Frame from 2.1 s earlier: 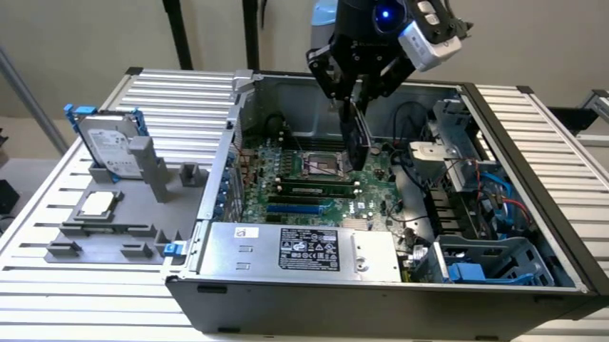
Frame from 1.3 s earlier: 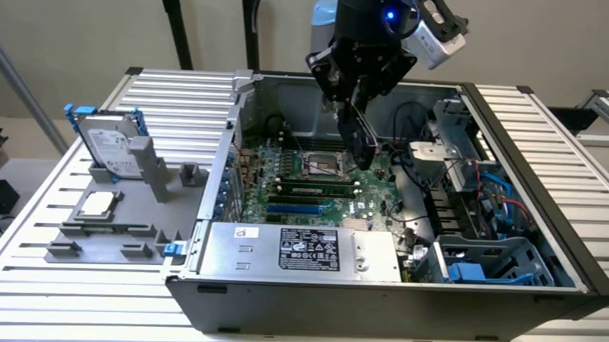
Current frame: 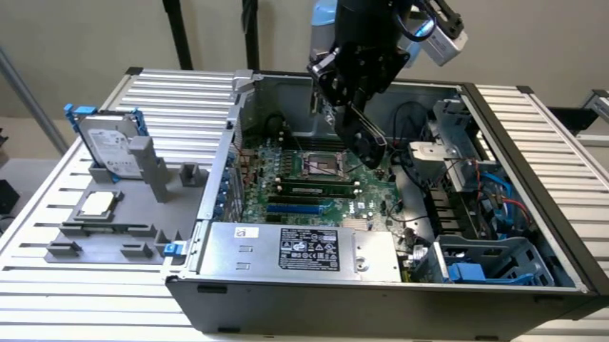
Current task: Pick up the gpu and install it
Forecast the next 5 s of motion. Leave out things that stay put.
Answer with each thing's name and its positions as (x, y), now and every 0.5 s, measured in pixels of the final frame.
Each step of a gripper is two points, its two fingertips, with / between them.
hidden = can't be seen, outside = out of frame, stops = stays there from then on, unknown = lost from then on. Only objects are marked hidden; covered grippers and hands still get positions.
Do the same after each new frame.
gripper: (353, 119)/(342, 122) (352, 119)/(341, 123) (351, 120)/(341, 124) (349, 120)/(341, 126) (348, 121)/(341, 127) (347, 122)/(341, 128) (346, 122)/(340, 129) (345, 123)/(340, 131) stops

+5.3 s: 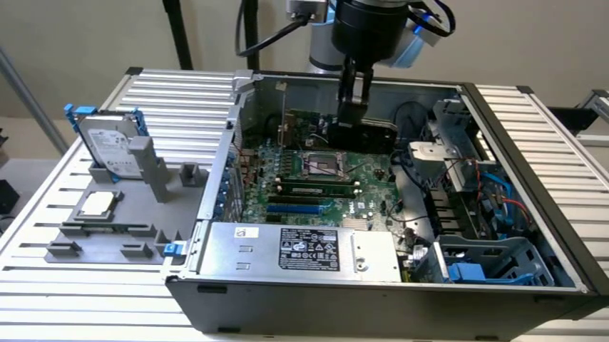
graphics card: (340, 133) (340, 134) (335, 138) (328, 143) (323, 148) (318, 153) (314, 158) (312, 165) (309, 172) (305, 177) (302, 181)
gripper: (341, 127)/(341, 135) (340, 129)/(341, 138) (339, 133)/(340, 142) (330, 137)/(331, 146) (325, 142)/(325, 151) (319, 147)/(320, 156) (316, 153)/(316, 161) (315, 159)/(315, 167) (312, 167)/(312, 176) (309, 172)/(308, 181) (306, 175)/(305, 184)

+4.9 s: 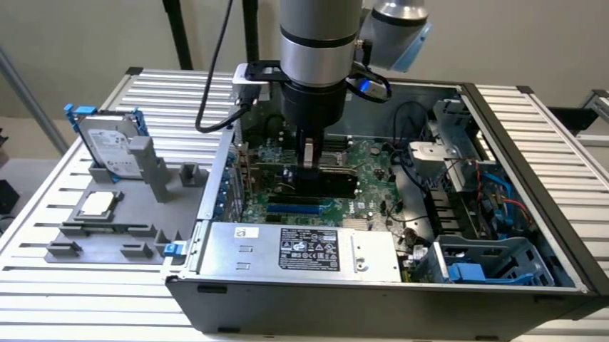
graphics card: (302, 181) (302, 181) (301, 182) (300, 184) (298, 185) (297, 187) (295, 188) stops
gripper: (306, 174)/(305, 183) (305, 175)/(305, 184) (304, 175)/(303, 185) (301, 178)/(301, 187) (300, 180)/(300, 189) (300, 181)/(299, 190) (298, 183)/(297, 192) (296, 184)/(295, 193) (295, 185)/(295, 194) stops

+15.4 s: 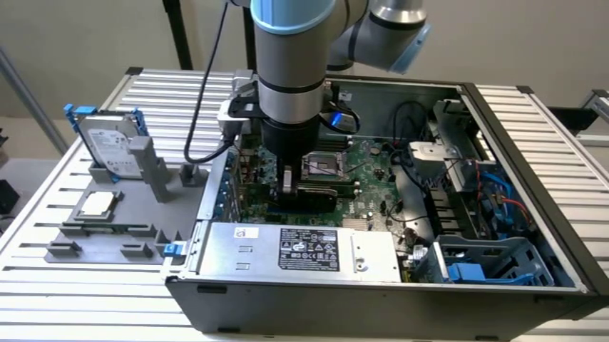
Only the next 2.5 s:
gripper: (288, 194)/(287, 203) (287, 194)/(287, 203) (288, 189)/(287, 201) (288, 181)/(287, 194) (288, 176)/(287, 188) (288, 181)/(288, 181)

